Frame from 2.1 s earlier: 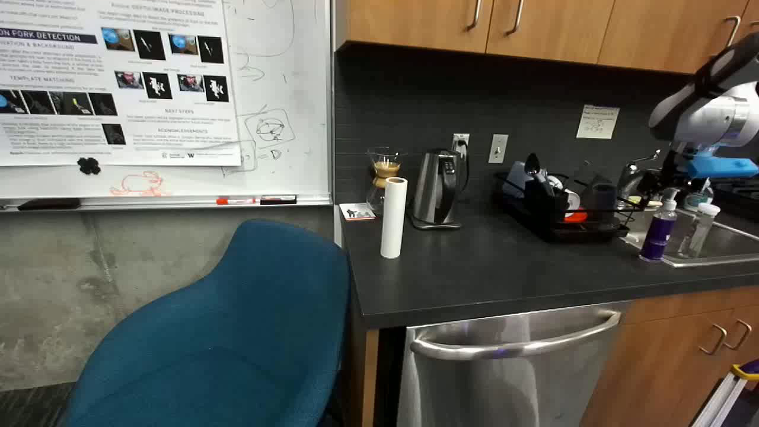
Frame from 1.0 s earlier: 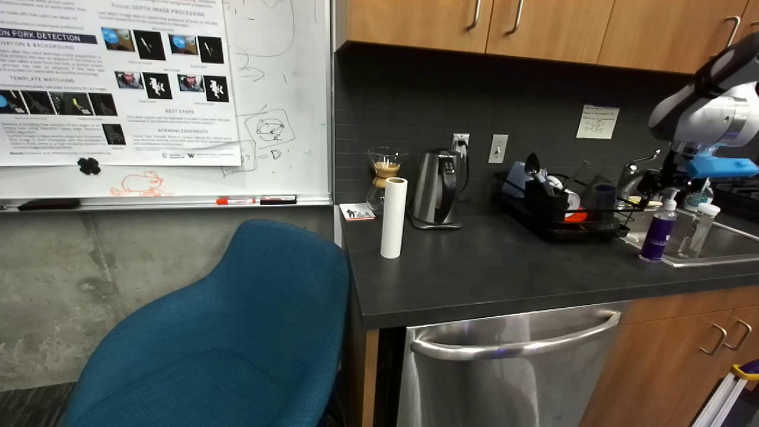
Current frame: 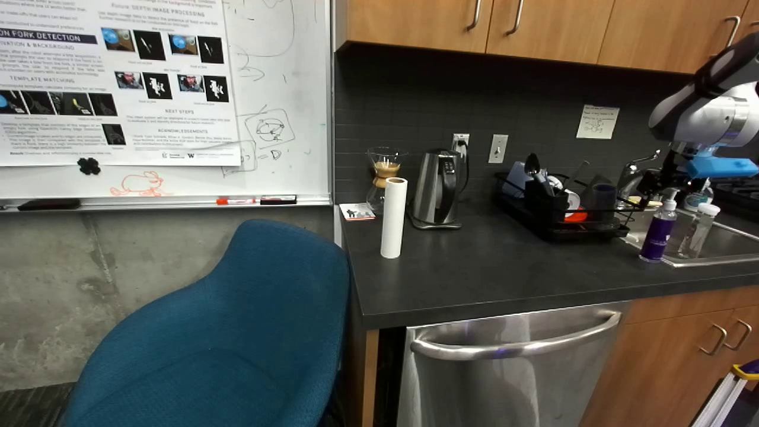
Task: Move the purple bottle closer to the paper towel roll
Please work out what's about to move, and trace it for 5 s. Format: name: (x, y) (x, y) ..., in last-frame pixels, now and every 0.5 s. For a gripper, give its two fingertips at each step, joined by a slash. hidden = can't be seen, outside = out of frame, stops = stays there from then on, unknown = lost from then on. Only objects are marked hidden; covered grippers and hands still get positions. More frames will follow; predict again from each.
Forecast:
gripper: (676, 204)/(644, 205) (676, 204)/(644, 205) (676, 204)/(644, 205) (676, 204)/(644, 205) (676, 204)/(644, 205) (676, 204)/(644, 205) (682, 204)/(650, 205) (685, 198)/(653, 199) (690, 192)/(657, 192) (690, 191)/(657, 190) (687, 200)/(654, 198)

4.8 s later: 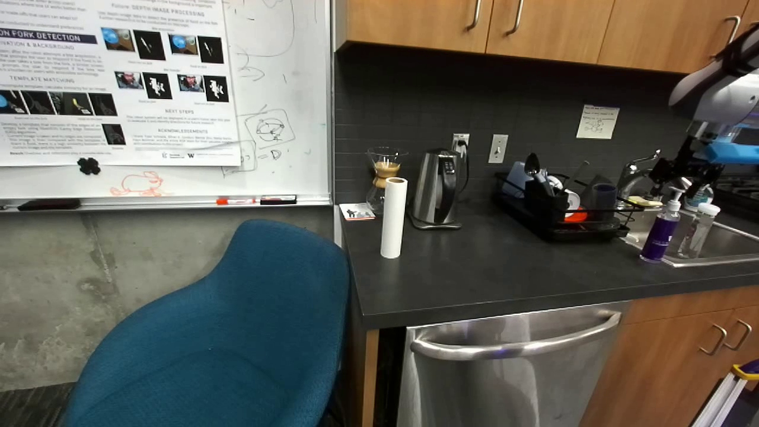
purple pump bottle: (662, 231) (662, 231) (662, 231) (662, 230) (658, 224) (642, 220) (620, 221) (597, 223) (577, 220) (560, 214) (544, 212)
gripper: (687, 197)/(654, 195) (684, 207)/(654, 205) (676, 214)/(662, 214) (677, 213)/(663, 213) (673, 205)/(659, 204) (660, 200)/(646, 198) (631, 202)/(619, 202) (608, 202)/(596, 203) (585, 199)/(574, 200) (571, 191)/(561, 192) (554, 188)/(543, 190)

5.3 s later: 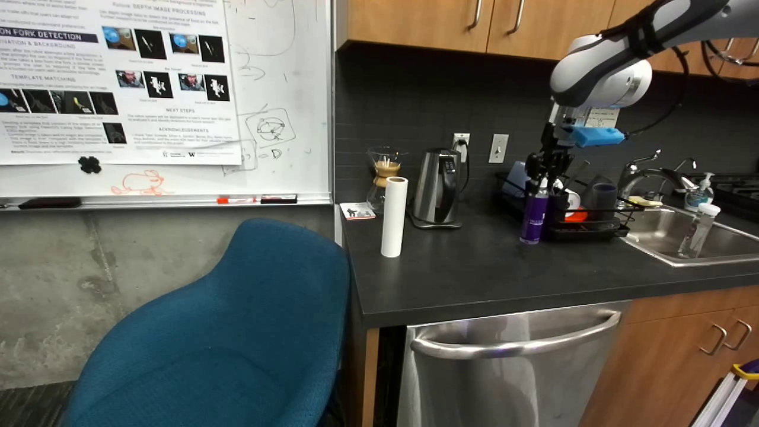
purple pump bottle: (536, 213) (529, 218) (523, 222) (523, 222) (513, 222) (494, 224) (474, 221) (455, 215) (438, 215) (431, 218) (426, 219)
gripper: (545, 190)/(534, 192) (531, 197)/(521, 199) (531, 198)/(521, 200) (531, 198)/(521, 200) (531, 198)/(521, 200) (514, 201)/(503, 202) (475, 202)/(464, 203) (465, 194)/(453, 195) (448, 192)/(437, 193) (436, 196)/(424, 197) (440, 193)/(417, 194)

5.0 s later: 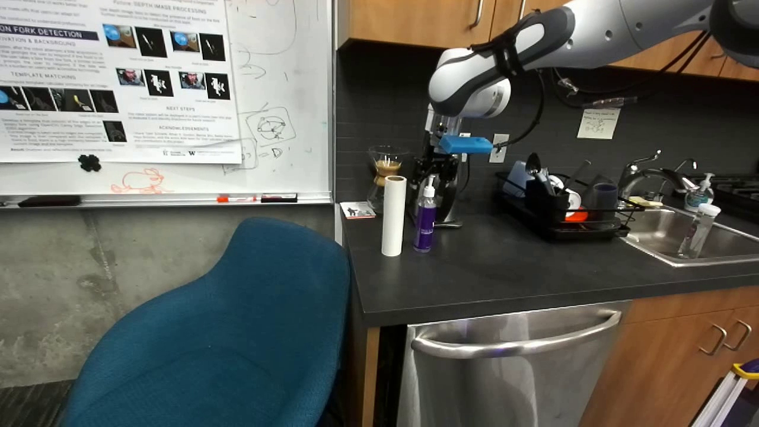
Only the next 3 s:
gripper: (440, 193)/(417, 194) (442, 192)/(417, 194) (445, 184)/(420, 187) (454, 182)/(428, 186) (475, 192)/(447, 196) (506, 214)/(477, 219) (545, 238)/(514, 245)

